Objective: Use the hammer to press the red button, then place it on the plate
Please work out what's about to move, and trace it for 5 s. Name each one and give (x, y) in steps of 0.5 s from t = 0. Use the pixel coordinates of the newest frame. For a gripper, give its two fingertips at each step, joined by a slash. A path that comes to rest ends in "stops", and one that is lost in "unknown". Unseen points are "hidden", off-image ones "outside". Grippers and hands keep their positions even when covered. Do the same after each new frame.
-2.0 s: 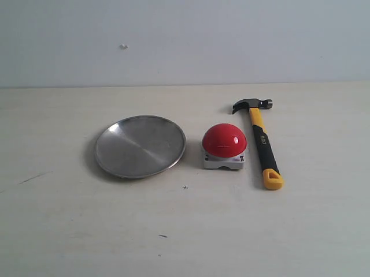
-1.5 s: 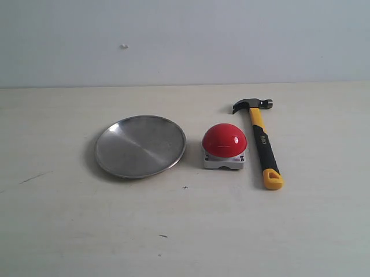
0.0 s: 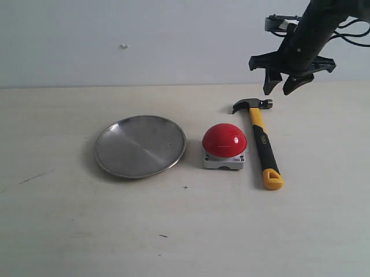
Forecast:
yellow and black claw hammer: (263, 142) (263, 142) (263, 142) (263, 142) (263, 142) (263, 142) (268, 144) (271, 147) (271, 147) (271, 147) (280, 149)
robot's right gripper: (264, 93)/(284, 93) (248, 103)/(270, 103) (247, 111)/(269, 111) (244, 113)/(266, 114) (244, 111)/(266, 112) (243, 116)/(264, 117) (248, 119)/(261, 119) (250, 122)/(265, 121) (250, 124)/(268, 123) (250, 122)/(266, 121) (253, 123)/(265, 121)

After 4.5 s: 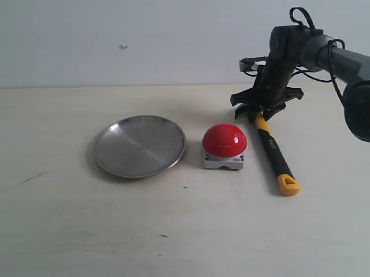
yellow and black claw hammer: (271, 147) (280, 149) (279, 139) (307, 162) (230, 160) (201, 175) (172, 190) (161, 180) (156, 171) (158, 163) (156, 160)
robot's left gripper: outside outside outside outside outside outside outside outside outside (91, 164)/(91, 164) (111, 156)/(129, 167)
robot's right gripper: (250, 122)/(266, 121) (253, 123)/(265, 121) (252, 102)/(265, 101) (279, 118)/(292, 119) (240, 97)/(246, 107) (185, 127)/(194, 135) (170, 125)/(180, 132) (161, 110)/(172, 117) (164, 105)/(175, 113) (167, 99)/(179, 106) (173, 101)/(184, 109)

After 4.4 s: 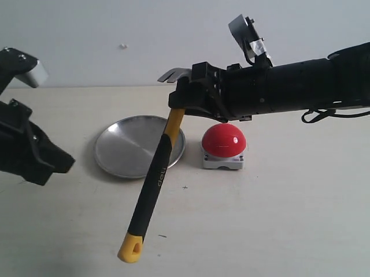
yellow and black claw hammer: (158, 164) (157, 161) (155, 157) (154, 154) (153, 152) (153, 152) (153, 152) (151, 149) stops
robot's left gripper: (71, 164)/(71, 164) (112, 150)/(124, 158) (120, 171)/(136, 185) (125, 166)/(141, 180) (135, 175)/(151, 187) (147, 189)/(162, 202) (150, 195)/(167, 208) (153, 200)/(161, 206) (150, 189)/(165, 200) (147, 188)/(161, 197) (148, 189)/(156, 195)

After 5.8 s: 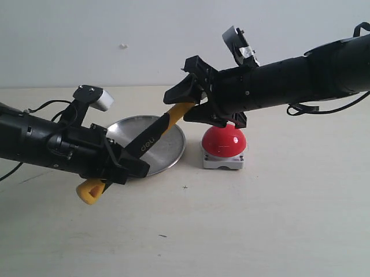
yellow and black claw hammer: (150, 136) (150, 136) (151, 136) (150, 136) (144, 129) (135, 112) (146, 119) (175, 123) (167, 111) (142, 111) (114, 116)
robot's left gripper: (142, 165)/(150, 171) (142, 165)/(150, 171) (142, 165)/(150, 171) (142, 165)/(150, 170) (139, 164)/(148, 169) (130, 141)/(139, 145) (136, 148)/(148, 152) (168, 153)/(182, 156) (168, 149)/(182, 154) (130, 106)/(144, 111) (102, 137)/(114, 144)
robot's right gripper: (161, 98)/(181, 117) (164, 108)/(186, 126) (184, 122)/(209, 133) outside outside outside stops

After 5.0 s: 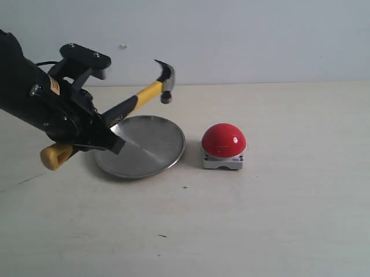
yellow and black claw hammer: (114, 116) (151, 122) (182, 129) (183, 136) (183, 138) (214, 128) (197, 170) (174, 89) (137, 89) (109, 101) (104, 119)
robot's left gripper: (102, 137)/(114, 144) (128, 140)/(144, 143) (176, 162)/(195, 163) (185, 165)/(204, 168) (173, 179)/(192, 183) (206, 161)/(224, 164) (187, 210)/(203, 215) (170, 121)/(188, 120) (138, 131)/(150, 125) (123, 128)/(129, 120) (115, 136)/(121, 129)

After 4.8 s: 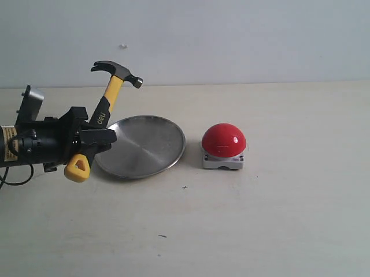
yellow and black claw hammer: (103, 116) (106, 123) (117, 118) (124, 132) (131, 137) (137, 137) (137, 139) (138, 140) (128, 140) (136, 145) (136, 145)
robot's left gripper: (112, 142)/(118, 134) (116, 145)/(121, 137) (131, 135)/(138, 128) (134, 153)/(140, 145) (140, 159)/(146, 152) (146, 159)/(152, 152) (144, 161)/(153, 148) (142, 167)/(152, 153) (118, 167)/(128, 153) (123, 170)/(132, 157) (97, 118)/(97, 117)

